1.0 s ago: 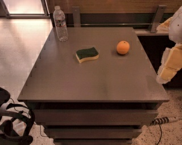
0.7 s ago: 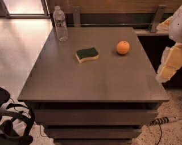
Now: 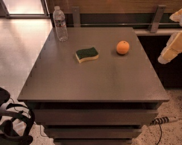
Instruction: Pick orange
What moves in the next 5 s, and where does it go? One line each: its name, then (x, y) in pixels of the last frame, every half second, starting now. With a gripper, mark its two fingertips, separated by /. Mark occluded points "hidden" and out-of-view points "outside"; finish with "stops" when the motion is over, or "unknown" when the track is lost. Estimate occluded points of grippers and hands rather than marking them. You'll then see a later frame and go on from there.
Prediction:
robot gripper: (162, 61)/(171, 18) (157, 51)/(174, 16) (152, 47)/(170, 17) (146, 46)/(164, 19) (141, 45)/(158, 21) (134, 49)/(150, 26) (127, 52)/(142, 32) (122, 55)/(135, 36) (117, 57)/(129, 39) (115, 54)/(123, 41) (115, 52)/(120, 43)

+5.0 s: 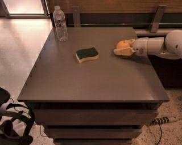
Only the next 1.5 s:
orange: (123, 47) (122, 46) (119, 42) (118, 35)
robot gripper: (115, 52)/(120, 43) (114, 50)/(119, 42) (112, 47)/(117, 38) (110, 41)/(115, 32)

